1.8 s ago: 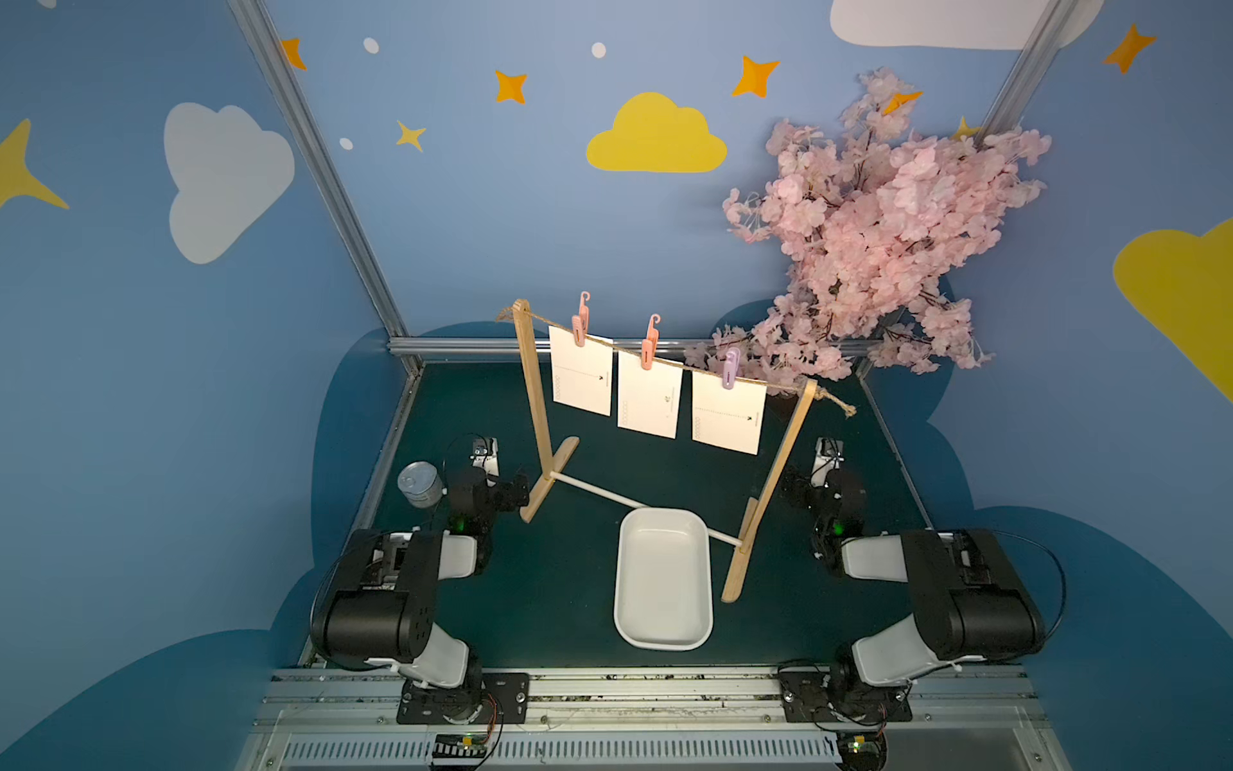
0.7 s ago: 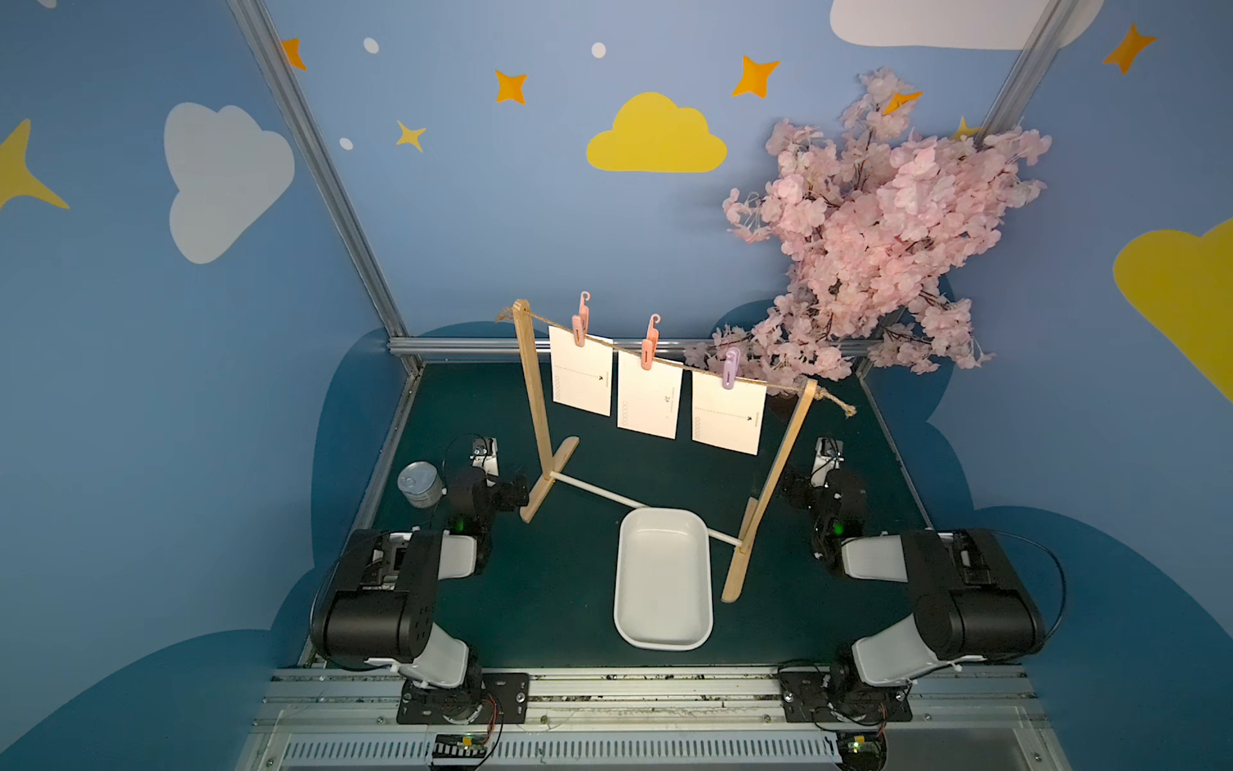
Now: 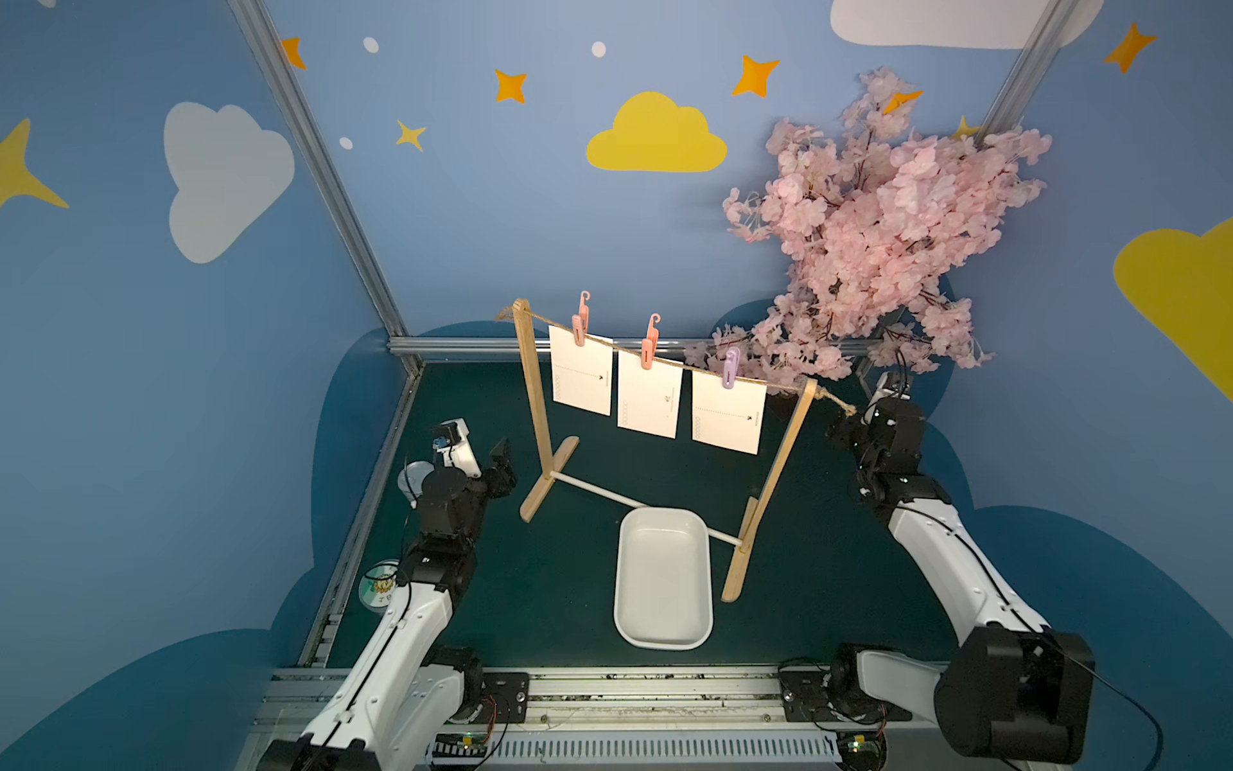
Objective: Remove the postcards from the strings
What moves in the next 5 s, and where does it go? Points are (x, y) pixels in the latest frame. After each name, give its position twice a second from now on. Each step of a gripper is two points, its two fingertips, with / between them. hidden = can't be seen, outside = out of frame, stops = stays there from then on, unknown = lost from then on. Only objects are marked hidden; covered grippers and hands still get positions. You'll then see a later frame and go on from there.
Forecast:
left gripper: (507, 438)/(495, 445) (580, 428)/(568, 428) (653, 433)/(639, 430) (707, 435)/(692, 429) (724, 432)/(709, 424) (729, 428)/(714, 421) (734, 426)/(721, 419) stops
right gripper: (832, 418)/(850, 409) (819, 370)/(838, 359) (820, 352)/(843, 345) (818, 340)/(847, 333) (803, 345)/(840, 331) (780, 357)/(818, 337) (768, 362)/(805, 340) (763, 365)/(797, 341) (758, 366)/(791, 341) (751, 364)/(783, 341) (746, 360)/(776, 339)

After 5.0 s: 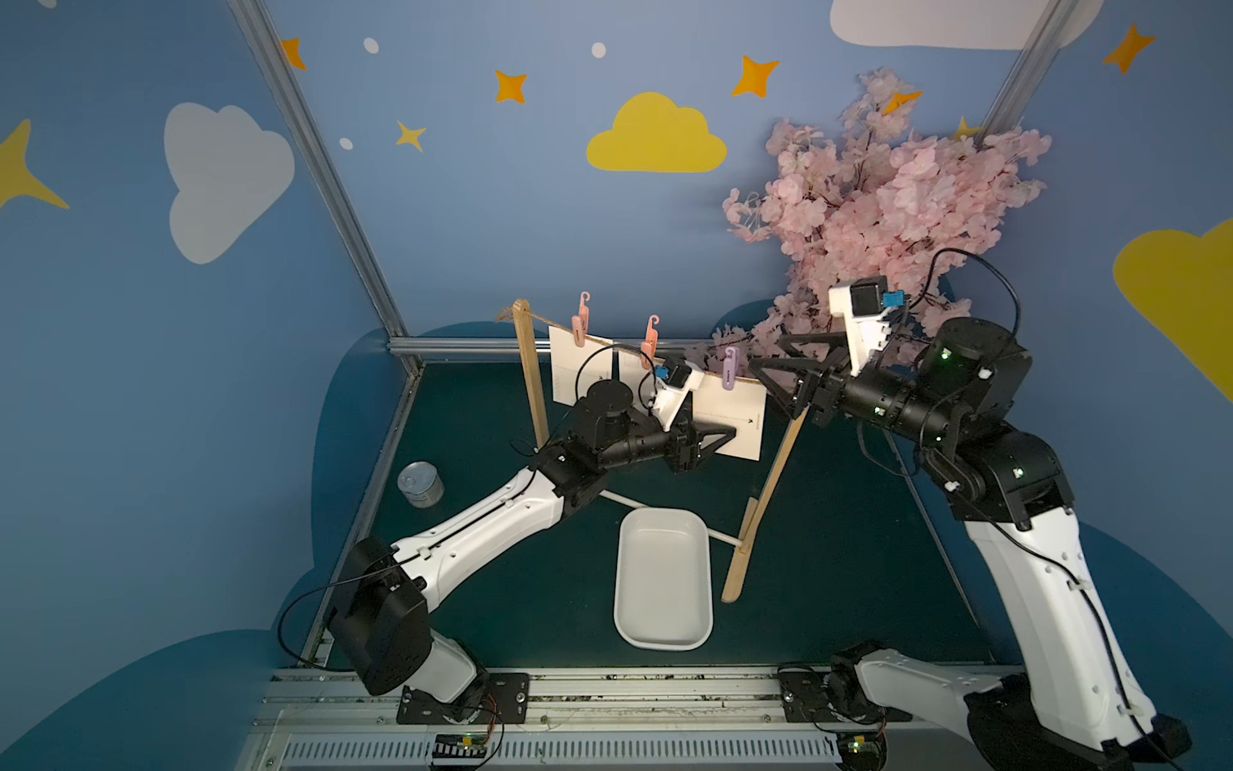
right gripper: (746, 360)/(776, 339) (738, 355)/(767, 333) (730, 353)/(755, 330) (718, 352)/(743, 326) (703, 357)/(724, 330) (699, 366)/(717, 337) (699, 372)/(711, 343) (699, 377)/(707, 347) stops

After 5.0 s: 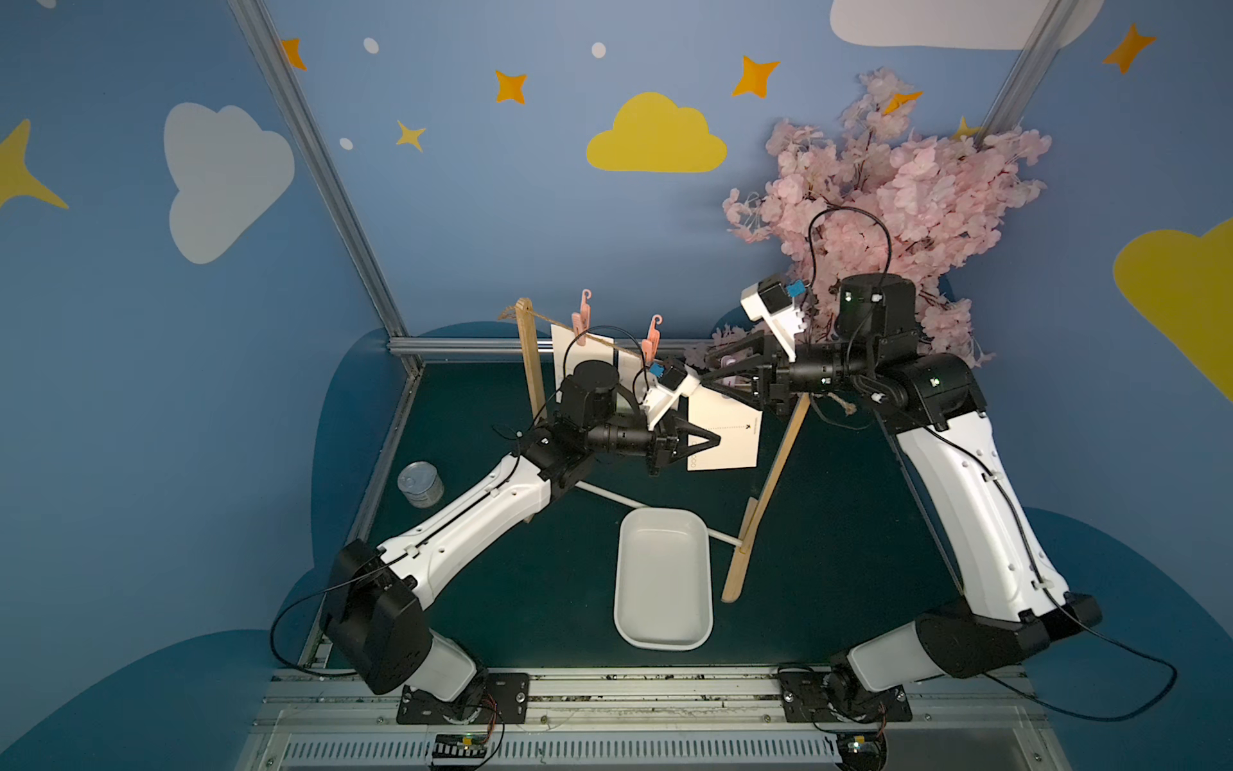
white postcard: (724, 428) (724, 428) (724, 428) (724, 428) (723, 429) (722, 435) (719, 441) (689, 458) (629, 496) (587, 529) (579, 558)
purple clothespin: (728, 376) (728, 377) (728, 379) (728, 380) (730, 374) (730, 363) (737, 350) (748, 394) (709, 489) (686, 555) (676, 574)
left gripper: (722, 441)/(721, 438) (722, 441)/(721, 438) (722, 443)/(721, 439) (722, 443)/(721, 439) (722, 445)/(719, 441) (721, 451)/(719, 447) (717, 456)/(713, 453) (690, 475)/(686, 469) (633, 512)/(630, 507) (593, 540)/(591, 535) (578, 555)/(575, 549)
right gripper: (701, 380)/(705, 355) (703, 377)/(705, 358) (703, 374)/(705, 361) (702, 373)/(704, 362) (703, 364)/(705, 356) (707, 352)/(710, 344) (712, 335)/(718, 327) (723, 381)/(729, 372) (683, 477)/(687, 467) (660, 546)/(664, 538) (653, 567)/(657, 561)

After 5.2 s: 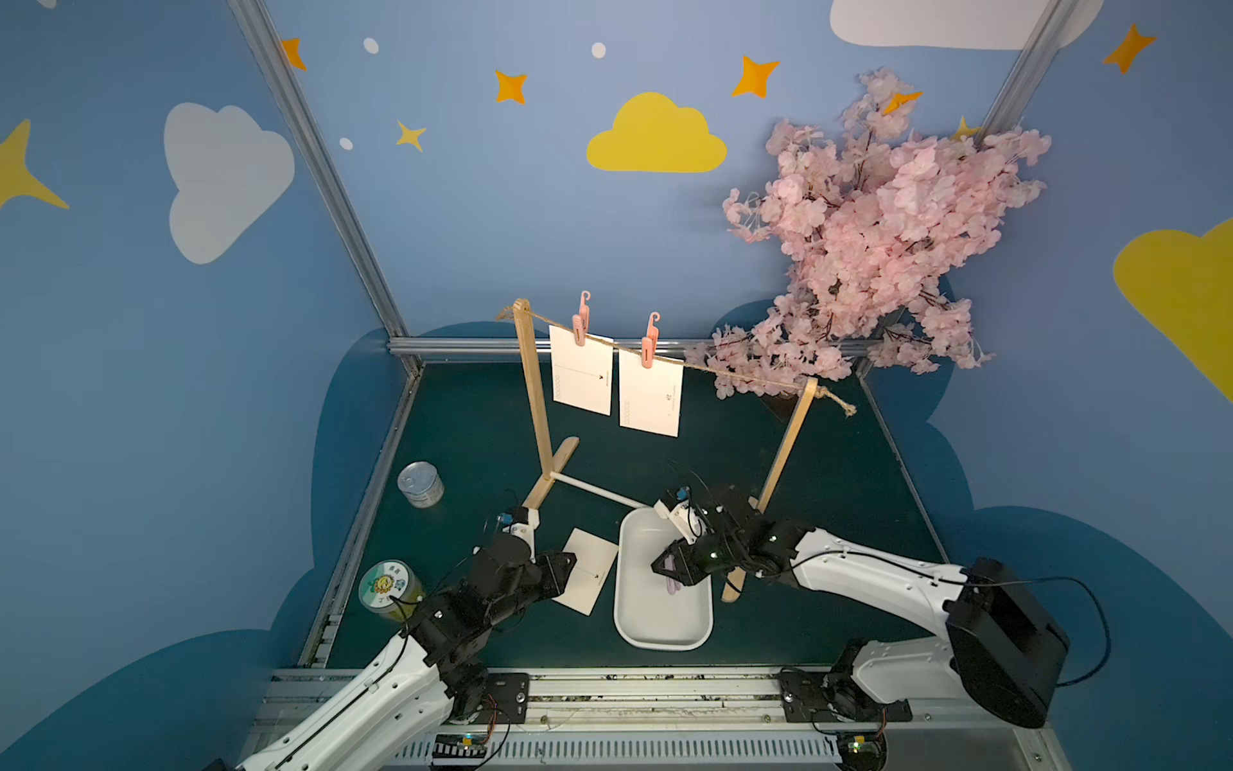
purple clothespin: (672, 574) (657, 576) (650, 582) (640, 582) stops
left gripper: (576, 559)/(572, 553) (580, 549)/(568, 545) (589, 519)/(574, 513) (611, 470)/(594, 466) (640, 414)/(622, 412) (649, 389)/(632, 384) (663, 391)/(647, 384) (665, 397)/(657, 389) (660, 399)/(655, 394) stops
right gripper: (651, 567)/(655, 561) (649, 557)/(663, 545) (638, 534)/(661, 515) (613, 489)/(634, 448) (673, 375)/(697, 335) (670, 320)/(692, 289) (661, 312)/(680, 283) (647, 297)/(663, 272) (640, 303)/(655, 279) (632, 309)/(648, 287) (626, 314)/(642, 293)

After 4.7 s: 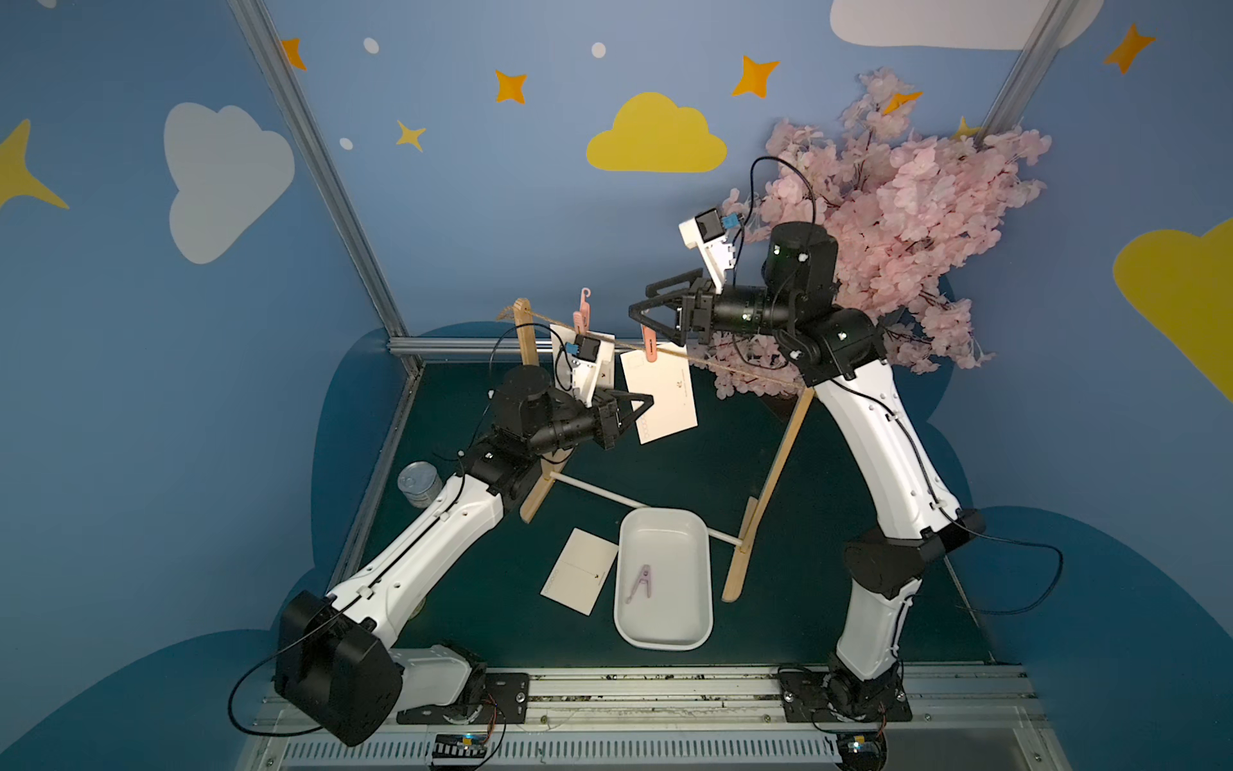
right gripper: (628, 310)/(645, 289) (624, 315)/(641, 295) (622, 323)/(637, 304) (623, 333)/(635, 314) (625, 339)/(635, 321) (626, 343)/(636, 327) stops

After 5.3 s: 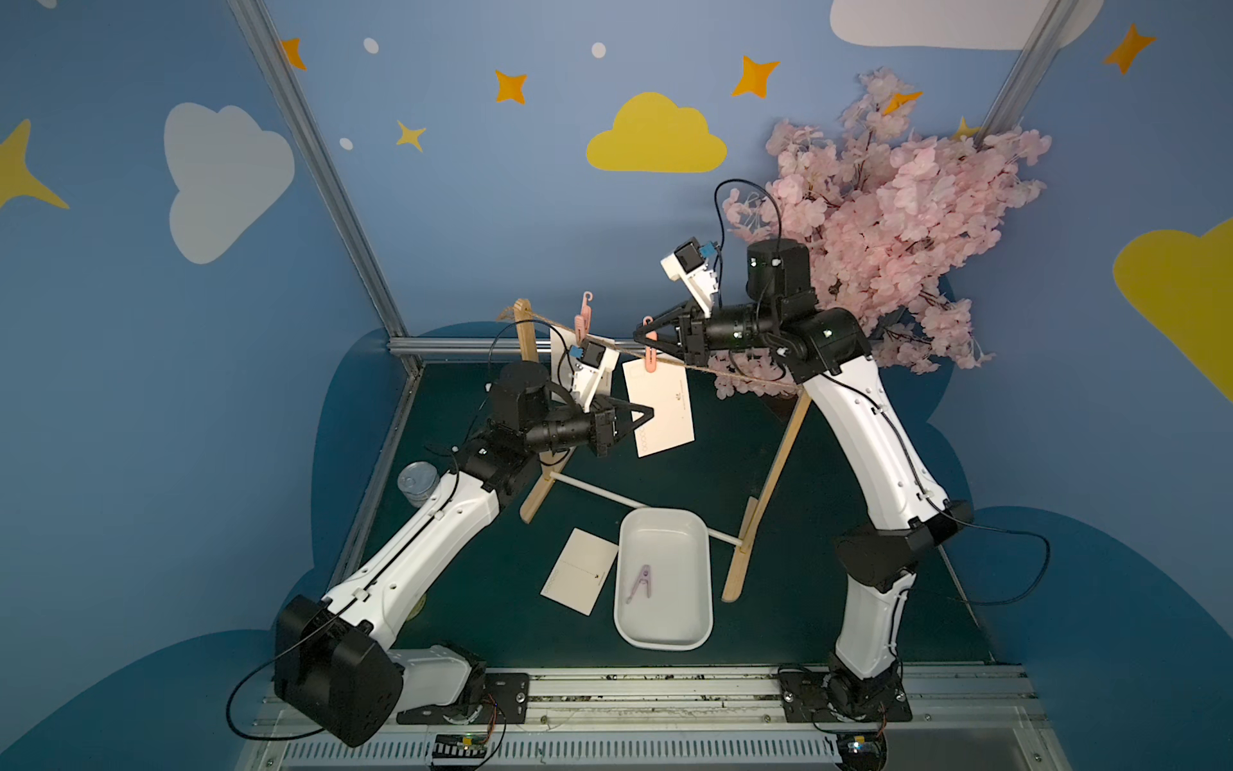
white postcard: (659, 407) (659, 407) (659, 407) (657, 409) (655, 412) (649, 412) (630, 433) (604, 480) (582, 529) (577, 557) (580, 557)
salmon pink clothespin: (651, 345) (655, 337) (661, 330) (669, 324) (665, 322) (657, 322) (682, 396) (687, 489) (676, 541) (664, 564) (653, 576)
left gripper: (657, 414)/(653, 411) (657, 414)/(653, 411) (657, 416)/(653, 411) (655, 418)/(651, 414) (653, 422)/(649, 418) (647, 424)/(644, 418) (628, 445)/(626, 440) (602, 490)/(600, 487) (584, 534)/(581, 529) (581, 559)/(579, 553) (588, 559)/(584, 553)
right gripper: (634, 335)/(638, 328) (640, 326)/(643, 320) (645, 318)/(651, 312) (655, 312)/(661, 305) (649, 308)/(655, 301) (642, 308)/(645, 301) (665, 383)/(669, 372) (669, 479)/(672, 467) (658, 528)/(662, 519) (648, 549)/(652, 542) (636, 563)/(640, 557)

